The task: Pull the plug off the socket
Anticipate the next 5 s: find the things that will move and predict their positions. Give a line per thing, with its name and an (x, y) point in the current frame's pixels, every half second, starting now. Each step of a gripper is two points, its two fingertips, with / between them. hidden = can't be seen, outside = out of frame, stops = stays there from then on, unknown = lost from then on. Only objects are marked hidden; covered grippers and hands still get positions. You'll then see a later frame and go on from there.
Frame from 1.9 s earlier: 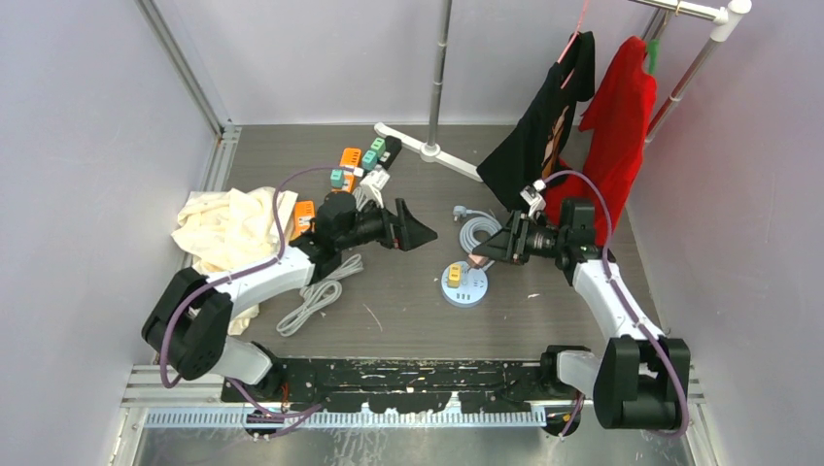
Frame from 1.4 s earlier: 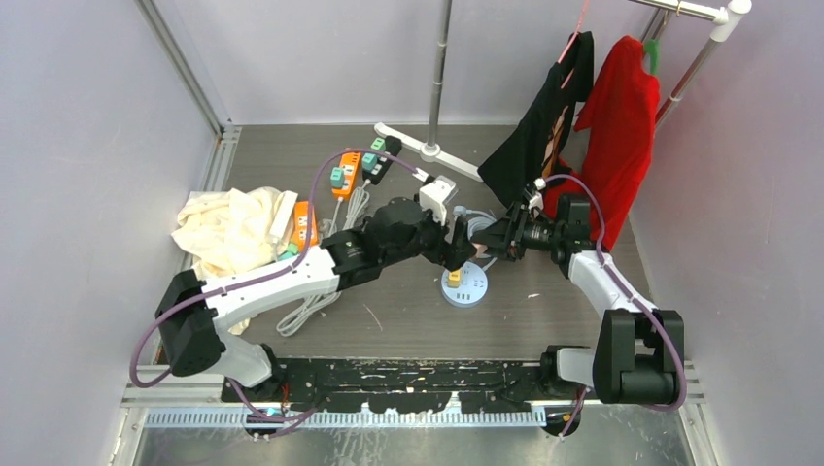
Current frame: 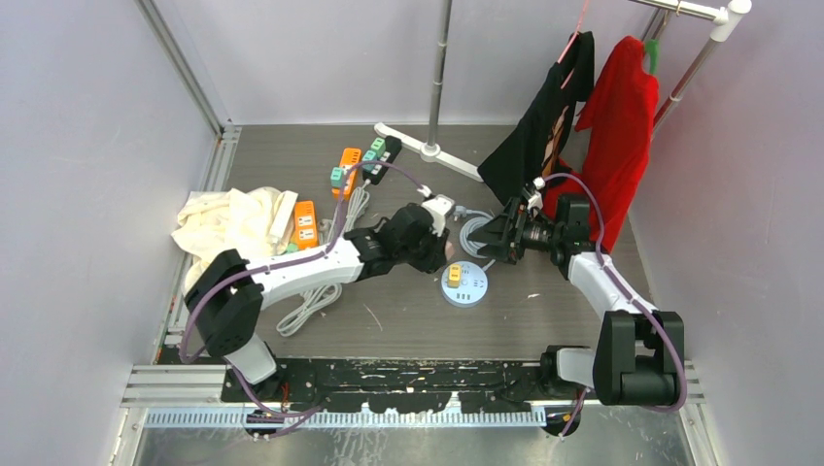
pink plug: (448, 248) (413, 239) hidden hidden hidden hidden (323, 205) hidden (323, 205) stops
robot's left gripper: (436, 255)/(444, 259) (382, 247)/(391, 249) (332, 235)/(341, 236) (308, 215)/(317, 214) (318, 202)/(327, 202) (316, 209)/(331, 209) (320, 201)/(342, 198) (358, 206)/(372, 198) (412, 235)/(428, 232) (434, 242)/(458, 244) (440, 258)/(465, 264)
robot's right gripper: (468, 237)/(477, 250) (468, 241)/(479, 253) (468, 243)/(479, 254) (469, 243)/(480, 254) (469, 244)/(480, 254) (469, 244)/(481, 255) (469, 252)/(481, 260) (472, 266)/(486, 263) (478, 271)/(496, 265) (478, 263)/(497, 264) (478, 258)/(495, 266)

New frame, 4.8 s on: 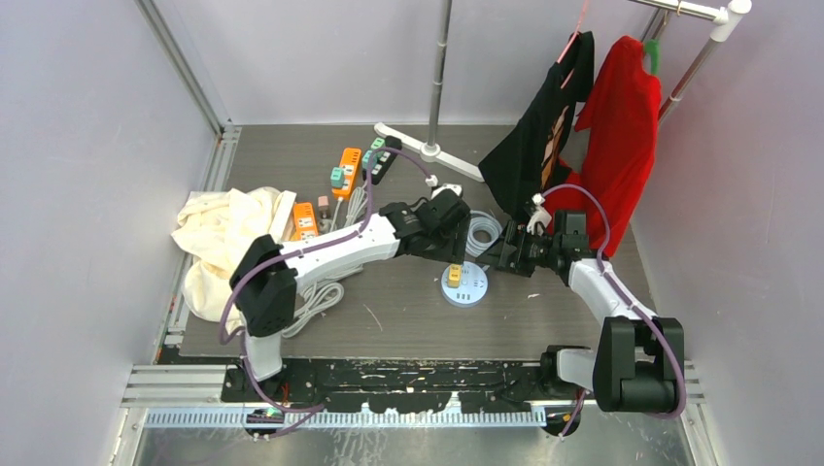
yellow plug: (455, 275) (455, 275) (453, 275) (450, 274) (446, 270) (443, 267) (437, 265) (432, 266) (434, 266) (437, 266) (443, 266)
round light-blue socket: (463, 283) (463, 283) (463, 283) (462, 281) (458, 278) (454, 275) (449, 274) (446, 273) (448, 274) (451, 274) (459, 273)
robot's left gripper: (436, 254)/(462, 258) (444, 268)/(463, 272) (449, 278)/(459, 280) (445, 271)/(454, 274) (444, 268)/(454, 271) (439, 263)/(449, 266) (435, 265)/(445, 268) (431, 265)/(441, 267) (433, 265)/(442, 268) (437, 266)/(446, 268) (443, 265)/(452, 266)
robot's right gripper: (477, 259)/(495, 266) (479, 257)/(496, 265) (479, 255)/(495, 263) (471, 262)/(479, 269) (464, 271)/(465, 271) (461, 266)/(462, 266) (459, 267)/(461, 268) (467, 250)/(473, 250) (466, 294)/(474, 274) (460, 281)/(469, 260) (466, 261)/(482, 248)

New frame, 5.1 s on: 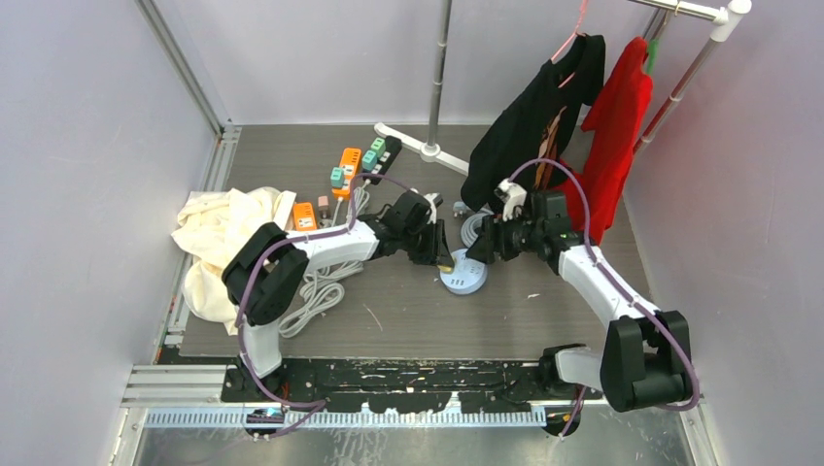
yellow plug: (445, 266) (447, 267) (449, 267) (452, 266) (446, 266) (443, 264) (418, 235) hidden (294, 219) (297, 213) (306, 198)
robot's left gripper: (445, 265)/(453, 265) (448, 267)/(456, 266) (453, 268)/(460, 267) (450, 265)/(458, 264) (444, 266)/(451, 263) (441, 261)/(449, 259) (414, 232)/(423, 230) (339, 239)/(349, 239) (294, 229)/(304, 226) (290, 214)/(300, 212) (305, 203)/(314, 201)
robot's right gripper: (467, 253)/(486, 247) (480, 249)/(497, 261) (467, 268)/(484, 279) (470, 265)/(478, 271) (466, 265)/(475, 271) (464, 262)/(472, 267) (475, 261)/(484, 267) (475, 262)/(485, 269) (472, 257)/(491, 270) stops

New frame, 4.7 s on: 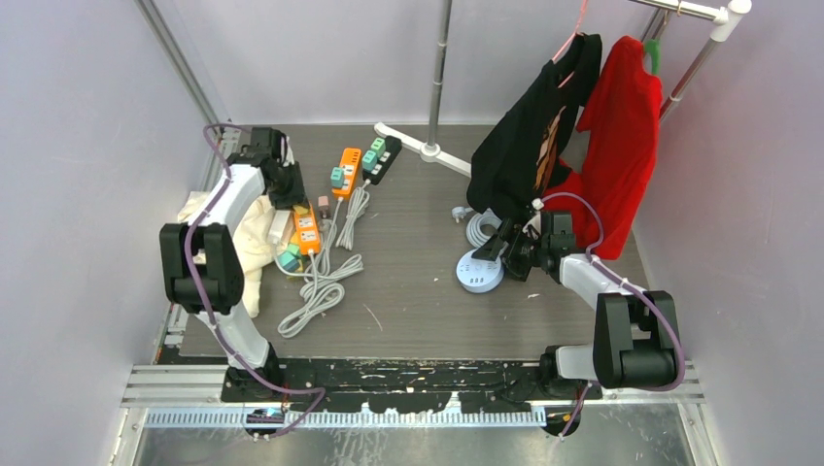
yellow plug: (300, 207) (311, 190) (322, 173) (328, 163) (328, 163) (328, 163) hidden hidden hidden (328, 163) (328, 163)
black power strip: (382, 160) (382, 160) (382, 160) (382, 160) (382, 160) (382, 160) (382, 160) (382, 160) (388, 166) (397, 178) (444, 217)
teal plug: (369, 160) (369, 160) (369, 160) (369, 160) (369, 160) (369, 160) (369, 160) (369, 160) (377, 166) (392, 178) (443, 222)
bundled grey power cord: (353, 216) (353, 216) (353, 216) (353, 216) (353, 216) (353, 216) (353, 216) (353, 216) (364, 223) (386, 236) (431, 287)
robot's left gripper: (298, 208)/(307, 206) (304, 202)/(317, 198) (301, 197)/(315, 193) (289, 185)/(314, 176) (310, 207)/(329, 194) (329, 218)/(340, 198) (345, 226)/(367, 213) (338, 227)/(360, 227) (349, 236)/(355, 237) (380, 254)/(386, 254) (420, 306)/(430, 308)
robot's right gripper: (474, 255)/(494, 269) (475, 254)/(495, 268) (476, 254)/(497, 267) (487, 245)/(511, 256) (489, 251)/(515, 255) stops

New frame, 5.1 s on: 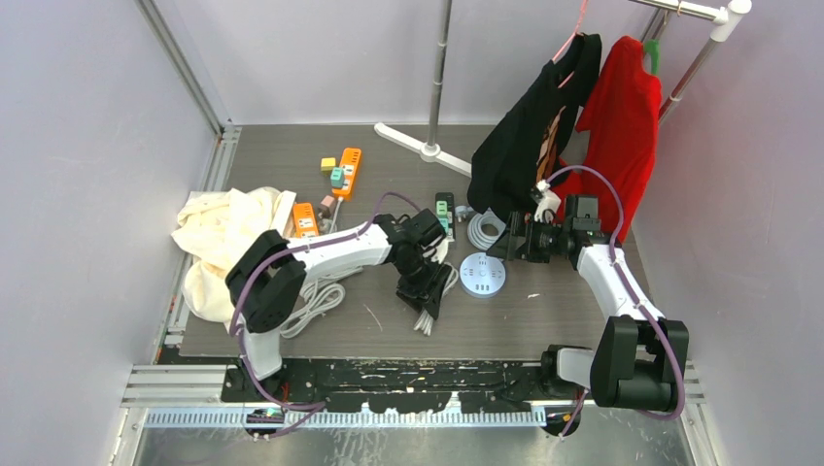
black power strip: (444, 220) (444, 220) (444, 220) (444, 220) (444, 220) (440, 221) (423, 258) (419, 271) stops
teal plug: (442, 225) (442, 227) (442, 228) (442, 228) (442, 230) (443, 235) (435, 267) (430, 279) stops
bundled grey power cord: (435, 297) (436, 296) (436, 296) (436, 296) (436, 296) (437, 297) (457, 330) (466, 343) (467, 344) (470, 345) (483, 334)
robot's left gripper: (421, 311)/(436, 316) (416, 262)/(433, 269) (391, 214)/(421, 223) (386, 250)/(405, 252) (393, 264)/(399, 265) (378, 255)/(385, 255) (369, 246)/(382, 249) (378, 260)/(391, 273) (396, 260)/(404, 280) stops
robot's right gripper: (488, 252)/(512, 255) (487, 259)/(510, 256) (489, 260)/(510, 245) (458, 268)/(476, 245) (432, 232)/(455, 220) (434, 226)/(445, 221) (423, 252)/(430, 245) (430, 294)/(437, 271) (452, 302)/(460, 279) (461, 326)/(473, 302) (463, 317)/(466, 310)

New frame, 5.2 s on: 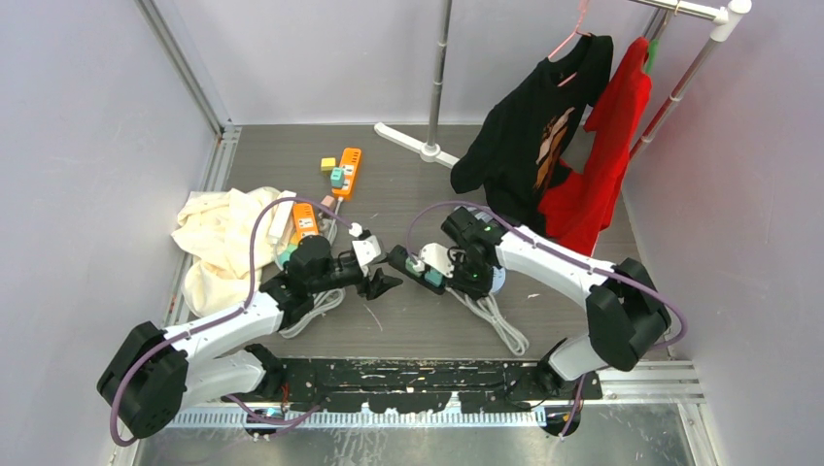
black power strip: (418, 270) (433, 283) stops
teal plug: (434, 277) hidden (453, 287) (453, 287) (453, 287) (451, 286) (451, 287) (456, 290) (460, 290) (466, 283) (472, 276)
bundled grey power cord: (494, 322) (524, 317) stops
robot's left gripper: (395, 259)/(403, 279) (394, 264)/(401, 285) (414, 257)/(418, 284) (427, 260)/(427, 286) (434, 268)/(432, 288) (436, 274)/(434, 287) (437, 279)/(435, 288) (437, 283)/(436, 293) (438, 283)/(436, 293) (439, 285)/(437, 294) (436, 278)/(437, 289)
robot's right gripper: (475, 297)/(476, 291) (502, 310)/(496, 288) (482, 297)/(479, 258) (451, 306)/(457, 274) (447, 295)/(450, 276) (447, 290)/(448, 277) (448, 293)/(448, 280) (455, 296)/(455, 283) (455, 292)/(457, 281) (457, 296)/(458, 285) (464, 280)/(467, 269)

